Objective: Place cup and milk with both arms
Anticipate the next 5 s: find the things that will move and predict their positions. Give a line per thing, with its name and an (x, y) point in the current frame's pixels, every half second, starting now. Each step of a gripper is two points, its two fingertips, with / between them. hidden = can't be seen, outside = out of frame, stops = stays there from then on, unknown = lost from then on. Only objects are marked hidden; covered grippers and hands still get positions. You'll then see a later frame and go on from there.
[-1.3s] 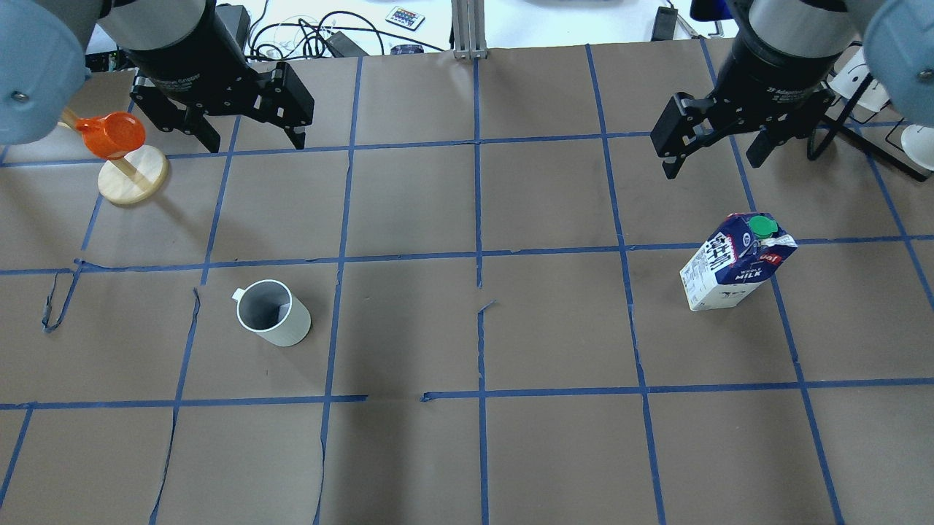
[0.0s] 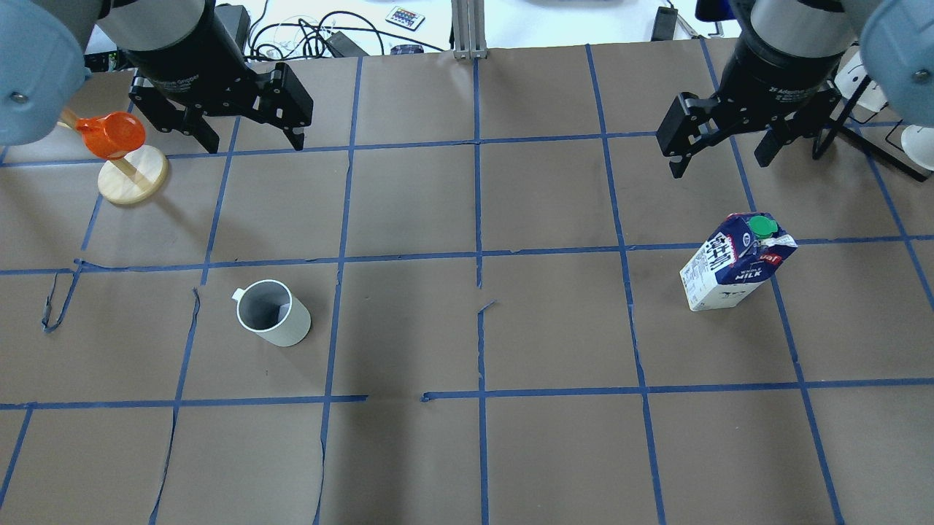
white mug: (273, 314) (273, 314) (273, 314) (273, 314) (273, 314) (274, 313) (282, 303) (300, 283) (387, 286) (460, 295) (474, 303)
robot's left gripper: (220, 148)/(298, 144) (222, 150)/(300, 147) (224, 155)/(300, 153) (255, 226)/(319, 231) (266, 294)/(319, 305) (282, 317)/(315, 325) (295, 302)/(298, 303) (332, 275)/(335, 274) (426, 269)/(428, 269) (495, 293)/(497, 293) (501, 300)/(504, 300)
robot's right gripper: (677, 170)/(755, 161) (675, 169)/(753, 161) (681, 170)/(758, 162) (695, 173)/(768, 165) (744, 174)/(812, 161) (732, 202)/(796, 191) (726, 216)/(789, 206) (722, 238)/(780, 229) (731, 245)/(787, 237) (733, 242)/(790, 236) (729, 234)/(783, 229)

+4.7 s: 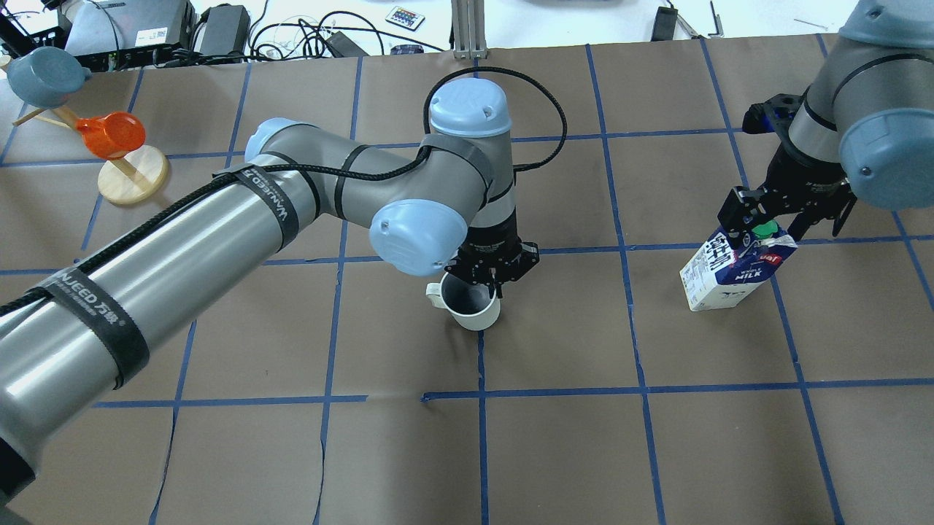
blue and white milk carton: (736, 262) (736, 262) (740, 260) (736, 245) (693, 226) (614, 236) (582, 254) (561, 262) (541, 268) stops
robot's left gripper: (500, 297)/(502, 297) (499, 302)/(504, 302) (453, 277)/(503, 273) (376, 225)/(442, 220) (272, 182)/(346, 181) (217, 153)/(296, 149) (221, 138)/(298, 134) stops
robot's right gripper: (732, 240)/(789, 234) (729, 233)/(780, 228) (737, 231)/(770, 228) (745, 217)/(770, 215) (694, 189)/(720, 190) (609, 198)/(634, 199) (571, 224)/(596, 223) (556, 234)/(581, 234) (534, 235)/(559, 235) (523, 237)/(572, 238) (546, 211)/(611, 213)

